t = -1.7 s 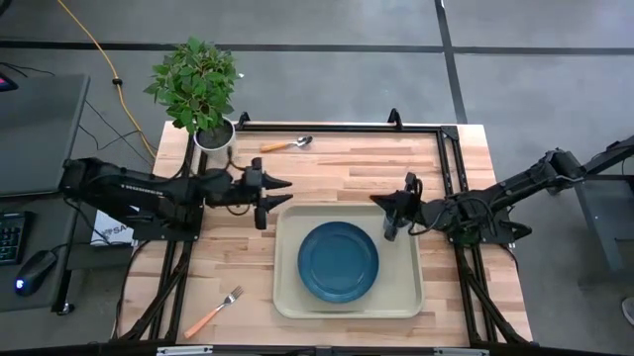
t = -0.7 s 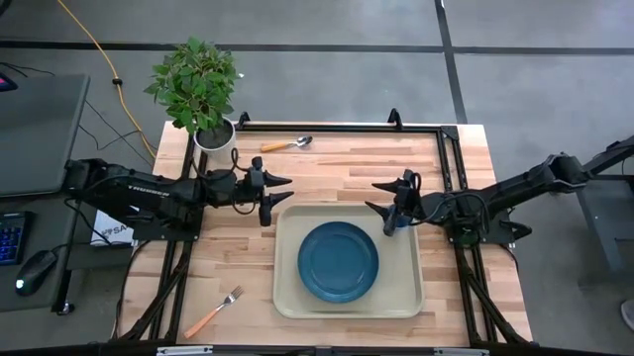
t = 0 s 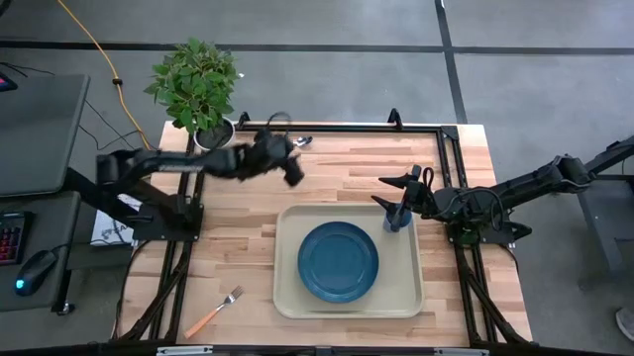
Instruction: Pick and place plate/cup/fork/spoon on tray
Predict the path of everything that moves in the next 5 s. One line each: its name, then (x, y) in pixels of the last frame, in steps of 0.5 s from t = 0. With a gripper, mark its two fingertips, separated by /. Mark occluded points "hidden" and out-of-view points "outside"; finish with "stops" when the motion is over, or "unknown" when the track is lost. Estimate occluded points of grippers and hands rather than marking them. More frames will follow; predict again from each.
spoon with orange handle: (287, 144) (287, 144) (287, 144) (287, 144) (286, 143) (285, 142) (285, 178) (285, 239) (288, 253) (289, 253) (293, 256)
robot's left gripper: (294, 146)/(299, 153) (286, 143)/(289, 146) (279, 138)/(285, 144) (276, 142)/(282, 148) (278, 149)/(281, 152) (282, 152)/(283, 152) (291, 172)/(291, 172) (284, 249)/(284, 249) (288, 265)/(288, 265) stops

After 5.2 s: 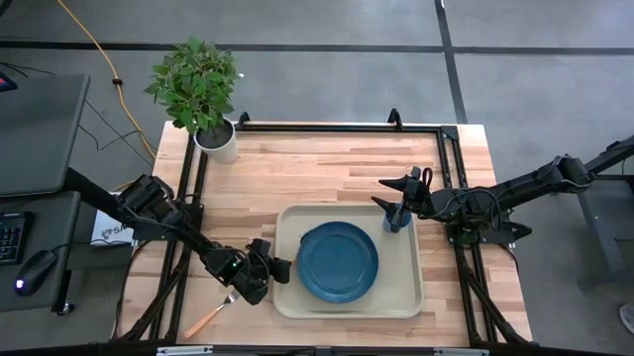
robot's left gripper: (288, 263)/(291, 264) (290, 258)/(293, 259) (292, 225)/(295, 227) (301, 218)/(302, 223) (284, 204)/(285, 210) (281, 218)/(281, 224) (281, 215)/(282, 232) (253, 264)/(256, 280) (222, 296)/(231, 313) (216, 299)/(226, 315) (216, 304)/(223, 316)

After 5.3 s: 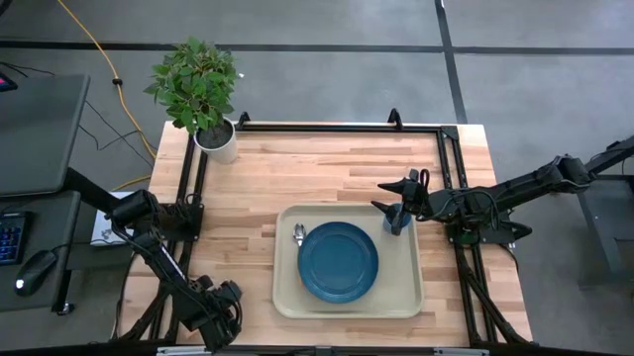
fork with orange handle: hidden hidden (234, 303) (282, 270) (319, 234) (311, 233) (304, 232) (296, 230) (287, 271) stops
robot's left gripper: (218, 307)/(222, 315) (221, 309)/(221, 309) (240, 303)/(240, 304) (289, 265)/(290, 265) (320, 235)/(320, 235) (331, 226)/(331, 226) (330, 229)/(330, 229) (305, 226)/(305, 226) (290, 264)/(290, 264) (292, 259)/(292, 259) (287, 254)/(289, 254)

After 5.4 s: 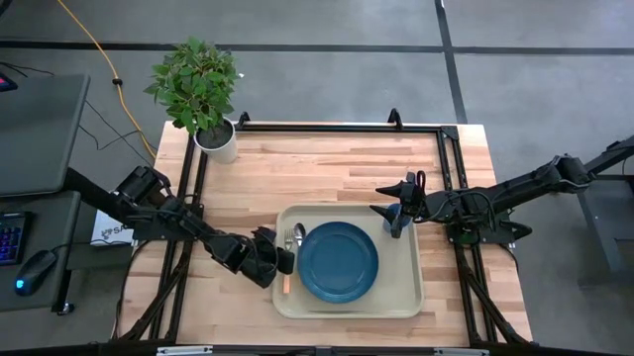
robot's left gripper: (287, 252)/(290, 253) (290, 220)/(293, 226) (278, 198)/(278, 199) (273, 191)/(273, 191) (259, 195)/(259, 195) (255, 197)/(255, 197) (245, 199)/(245, 199) (242, 199)/(242, 199) (245, 203)/(245, 203) stops
robot's right gripper: (371, 206)/(376, 191) (370, 205)/(375, 191) (371, 201)/(376, 186) (392, 187)/(392, 186) (397, 185)/(397, 185) (396, 187)/(396, 187) (396, 190)/(396, 190) (396, 190)/(396, 190) (396, 190)/(396, 190) (396, 190)/(396, 190) (403, 192)/(403, 192)

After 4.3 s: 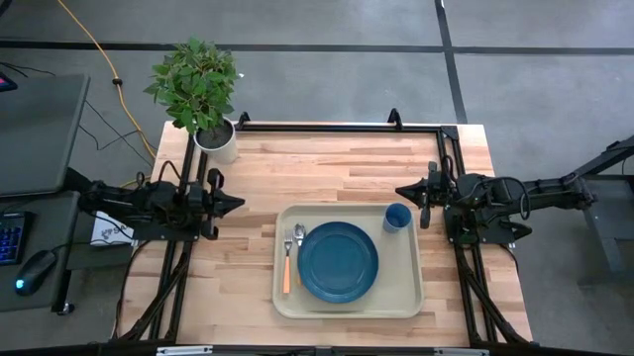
robot's right gripper: (396, 190)/(396, 190) (398, 190)/(398, 190) (405, 193)/(405, 193) (405, 192)/(405, 192) (405, 192)/(405, 192) (406, 199)/(406, 199) (399, 204)/(399, 204) stops

